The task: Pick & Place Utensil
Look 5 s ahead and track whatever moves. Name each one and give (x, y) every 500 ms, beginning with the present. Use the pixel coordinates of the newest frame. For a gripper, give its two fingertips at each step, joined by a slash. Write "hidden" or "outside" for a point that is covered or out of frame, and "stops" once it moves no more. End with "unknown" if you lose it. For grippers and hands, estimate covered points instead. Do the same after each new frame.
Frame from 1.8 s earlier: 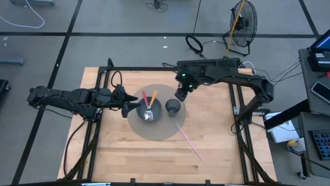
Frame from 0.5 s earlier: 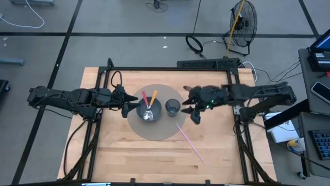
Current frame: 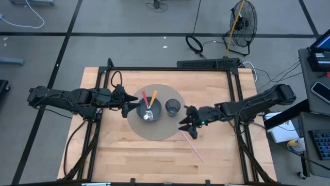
pink straw: (191, 144) (191, 144) (191, 144) (191, 144) (191, 144) (191, 144) (189, 144) (190, 143) (194, 141) (199, 140) (202, 137)
robot's right gripper: (178, 128)/(179, 123) (175, 132)/(176, 127) (175, 126)/(178, 122) (178, 129)/(181, 126) (179, 131)/(182, 127) (182, 131)/(185, 128) (180, 134)/(184, 130) (185, 136)/(187, 133) (190, 135)/(190, 135) (191, 135)/(191, 135) (193, 131)/(193, 131)

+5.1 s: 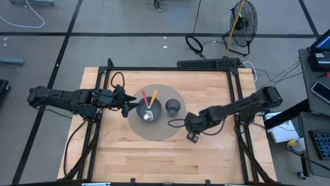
pink straw: (202, 136) (197, 131) (182, 109) (175, 92) (176, 93) (177, 93) (175, 95) (174, 97) (176, 99) stops
robot's right gripper: (193, 130)/(193, 130) (186, 120)/(186, 120) (175, 100)/(175, 100) (173, 85)/(173, 85) (177, 88)/(177, 88) (177, 85)/(177, 85) (173, 89)/(173, 89) (173, 91)/(173, 91) (176, 93)/(176, 92) stops

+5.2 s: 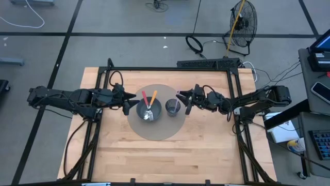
pink straw: (178, 99) (179, 100) (181, 101) (183, 102) stops
robot's left gripper: (137, 96)/(140, 101) (137, 96)/(140, 101) (136, 95)/(140, 100) (136, 94)/(140, 99) (139, 91)/(141, 95) (140, 92)/(142, 99) (141, 92)/(142, 101) (141, 93)/(142, 102) (140, 90)/(142, 97) (140, 99)/(140, 108) (135, 103)/(134, 112)
robot's right gripper: (176, 95)/(178, 92) (178, 92)/(179, 87) (186, 85)/(188, 80) (197, 80)/(199, 75) (193, 92)/(193, 87) (198, 104)/(197, 99) (196, 108)/(195, 102) (196, 108)/(195, 102) (206, 107)/(204, 100) (208, 114)/(206, 106) (211, 114)/(209, 107)

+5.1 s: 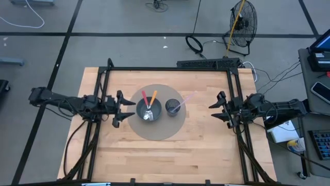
robot's left gripper: (136, 104)/(135, 113) (132, 105)/(131, 114) (131, 110)/(128, 119) (130, 107)/(128, 116) (127, 105)/(125, 114) (127, 105)/(126, 115) (129, 108)/(128, 116) stops
robot's right gripper: (212, 114)/(209, 107) (213, 114)/(211, 108) (213, 114)/(211, 107) (214, 113)/(211, 106) (214, 112)/(211, 105) (214, 112)/(211, 105) (214, 112)/(211, 105) (214, 114)/(212, 107) (210, 116)/(208, 109) (206, 120)/(204, 114) (205, 122)/(203, 116)

